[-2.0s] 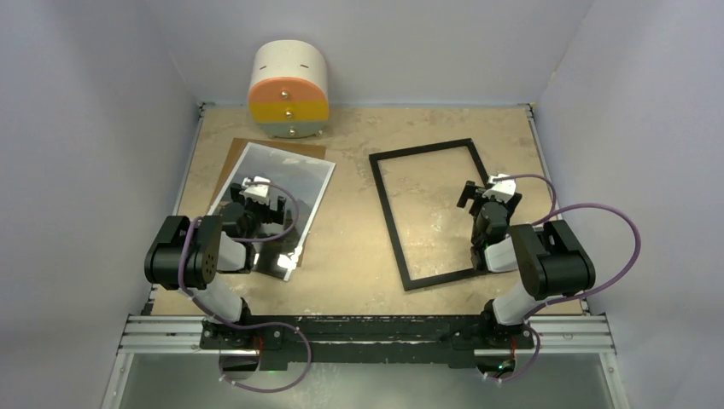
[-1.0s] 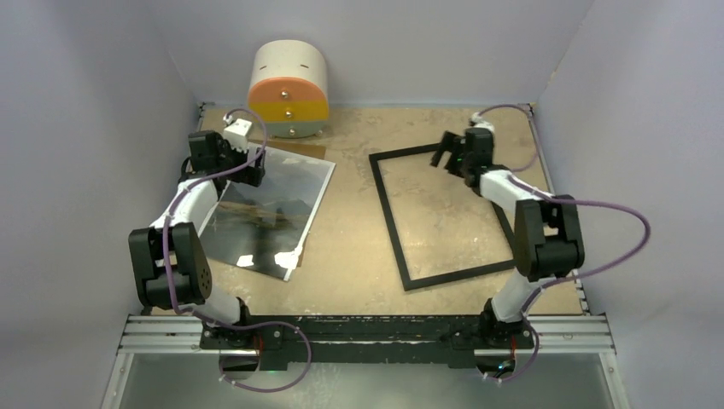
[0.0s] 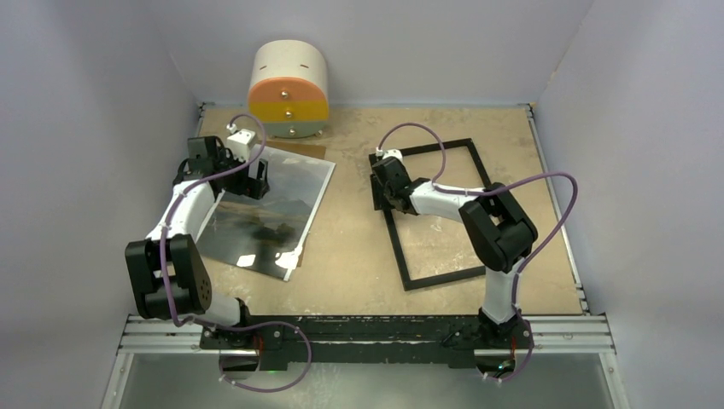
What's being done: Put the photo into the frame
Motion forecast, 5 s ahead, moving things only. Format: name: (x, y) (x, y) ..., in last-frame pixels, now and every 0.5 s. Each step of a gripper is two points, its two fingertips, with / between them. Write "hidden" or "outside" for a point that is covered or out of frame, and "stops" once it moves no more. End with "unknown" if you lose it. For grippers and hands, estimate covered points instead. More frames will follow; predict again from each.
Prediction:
picture frame: (441, 211) (431, 216) (397, 201) (353, 191) (345, 189) (373, 185) (400, 192) (403, 203) (400, 212) (396, 220) (392, 220)
robot's left gripper: (240, 178)/(269, 188) (241, 179)/(269, 189) (242, 171)/(270, 181) (245, 162)/(272, 172) (248, 153)/(275, 164) (270, 144)/(296, 158) (283, 147)/(309, 163) (282, 176)/(307, 193) (304, 192)/(325, 214) (311, 192)/(330, 217) (310, 193)/(328, 218)
robot's right gripper: (380, 202)/(395, 199) (373, 200)/(378, 199) (339, 174)/(344, 174) (307, 146)/(312, 149) (319, 128)/(321, 132) (368, 119)/(371, 136) (416, 131)/(427, 152) (427, 165)/(441, 177) (429, 196)/(444, 207) (429, 202)/(447, 216) (427, 203)/(446, 217)

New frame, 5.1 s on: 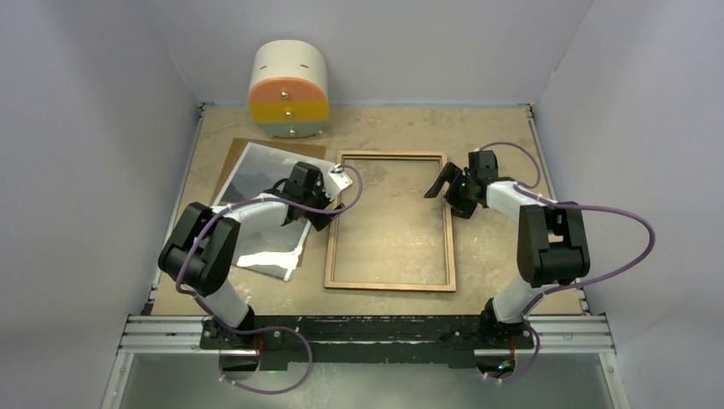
robot's left gripper: (309, 194)/(328, 219) (307, 197)/(324, 222) (248, 143)/(276, 163) (179, 172)/(214, 181) (173, 180)/(206, 186) (178, 179)/(211, 185) (183, 182)/(216, 189) (185, 180)/(217, 190) stops
robot's right gripper: (427, 196)/(448, 211) (446, 193)/(472, 208) (390, 154)/(416, 165) (292, 197)/(320, 197) (305, 197)/(333, 200) (308, 190)/(334, 196) (299, 183)/(323, 192) (297, 184)/(319, 195) (295, 175)/(314, 187) stops

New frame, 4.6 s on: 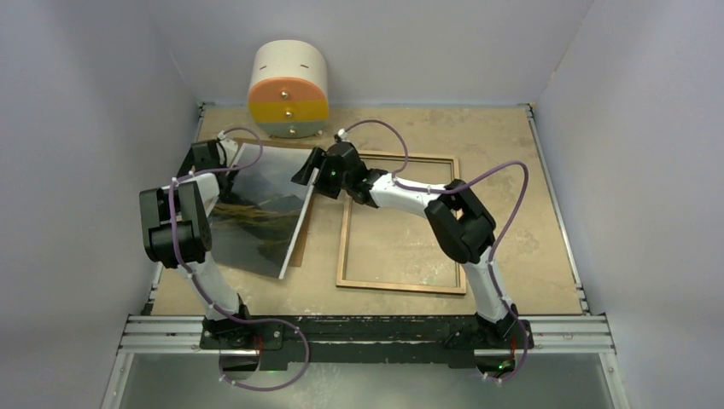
clear plastic sheet: (259, 208) (261, 209) (264, 210) (264, 210) (264, 211) (265, 211) (265, 210) (266, 208) (336, 208) (362, 214) (365, 219)
landscape photo: (259, 208) (261, 209) (264, 210) (264, 210) (264, 211) (265, 211) (265, 210) (266, 211) (274, 212) stops
robot's left gripper: (188, 178)/(218, 191) (191, 178)/(220, 191) (189, 177)/(219, 191) (189, 177)/(219, 191) (192, 178)/(222, 192) (193, 177)/(222, 193) (193, 177)/(222, 193) (192, 177)/(221, 192) (182, 181)/(213, 197) (246, 173)/(269, 197) (264, 180)/(285, 205)
robot's right gripper: (294, 180)/(313, 189) (292, 175)/(314, 181) (314, 185)/(338, 192) (320, 167)/(343, 175) (315, 161)/(337, 169) (310, 155)/(332, 163) (305, 151)/(326, 159) (312, 167)/(312, 167) (373, 154)/(373, 154) (414, 182)/(415, 182) (408, 187)/(435, 197)

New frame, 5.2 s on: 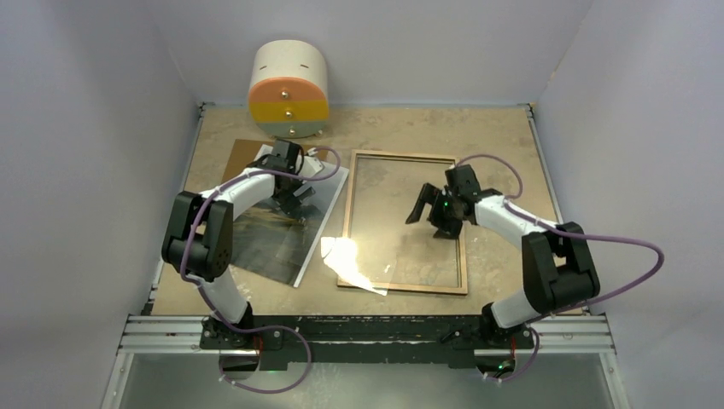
clear plastic sheet: (366, 219) (366, 219) (366, 219) (367, 218) (368, 208) (385, 214) (394, 218) (399, 218) (401, 218) (402, 218) (391, 221)
landscape photo: (277, 212) (277, 212) (277, 212) (277, 212) (277, 212) (277, 212) (277, 212) (277, 212) (277, 212) (275, 211) (261, 210)
robot's left gripper: (267, 180)/(286, 205) (275, 183)/(294, 208) (277, 180)/(296, 205) (278, 179)/(296, 205) (279, 180)/(297, 206) (281, 178)/(299, 204) (288, 176)/(306, 202) (296, 174)/(313, 200) (305, 172)/(323, 197) (318, 183)/(333, 210) (299, 180)/(314, 207)
robot's right gripper: (408, 221)/(433, 234) (390, 226)/(408, 243) (385, 224)/(397, 241) (386, 218)/(390, 225) (389, 203)/(389, 203) (422, 213)/(422, 213) (435, 220)/(435, 220) (441, 221)/(441, 221) (444, 221)/(444, 221) (444, 221)/(444, 221) (432, 226)/(432, 226)

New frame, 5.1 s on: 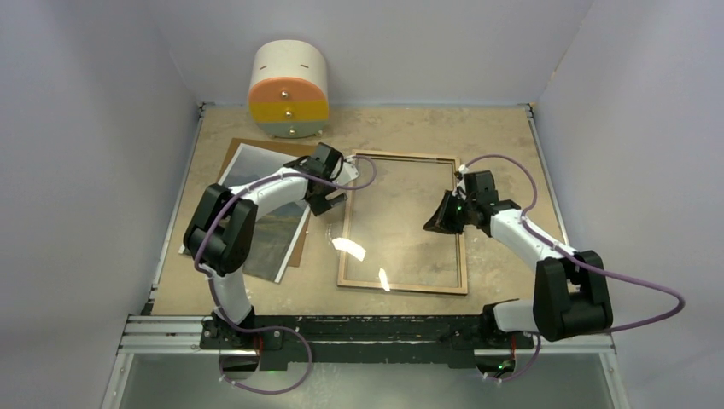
picture frame: (404, 221) (404, 221) (404, 221) (399, 222) (390, 223) stops
clear plastic sheet: (388, 221) (405, 216) (406, 219) (404, 220) (396, 221) (385, 212) (369, 190) (373, 202) (379, 219) stops
robot's left gripper: (301, 179)/(317, 206) (306, 181)/(323, 208) (329, 177)/(347, 201) (337, 193)/(354, 214) (328, 195)/(341, 215) (306, 161)/(326, 183) (269, 160)/(293, 177) (264, 164)/(289, 180) (295, 174)/(316, 194) (299, 189)/(318, 210) (300, 185)/(318, 208)
robot's right gripper: (425, 227)/(425, 227) (447, 213)/(447, 213) (451, 218)/(451, 218) (450, 221)/(450, 221) (442, 228)/(442, 228) (433, 215)/(433, 215) (408, 177)/(408, 177) (408, 201)/(408, 201) (423, 223)/(423, 223) (414, 219)/(423, 228) (405, 216)/(412, 224)

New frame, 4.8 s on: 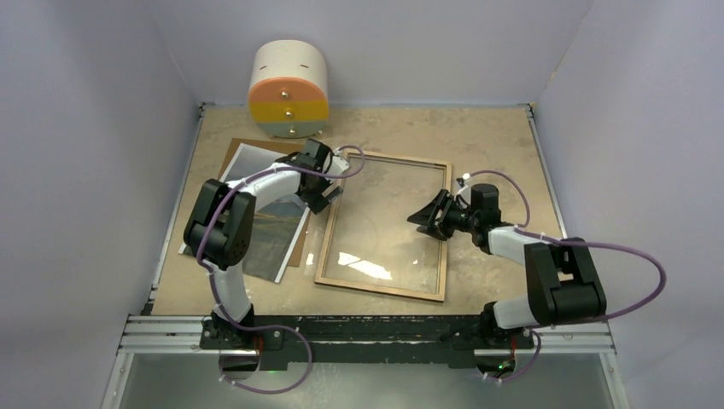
robot's left gripper: (299, 187)/(318, 208) (304, 184)/(320, 207) (305, 181)/(322, 207) (296, 170)/(316, 193) (300, 176)/(320, 199) (302, 179)/(322, 202) (305, 185)/(324, 207) stops
robot's right gripper: (408, 218)/(416, 227) (405, 217)/(409, 222) (415, 224)/(415, 224) (422, 230)/(422, 230) (419, 221)/(419, 221) (414, 218)/(414, 218) (414, 220)/(414, 220) (415, 221)/(415, 221) (415, 216)/(415, 216) (415, 207)/(415, 207) (413, 204)/(413, 204)

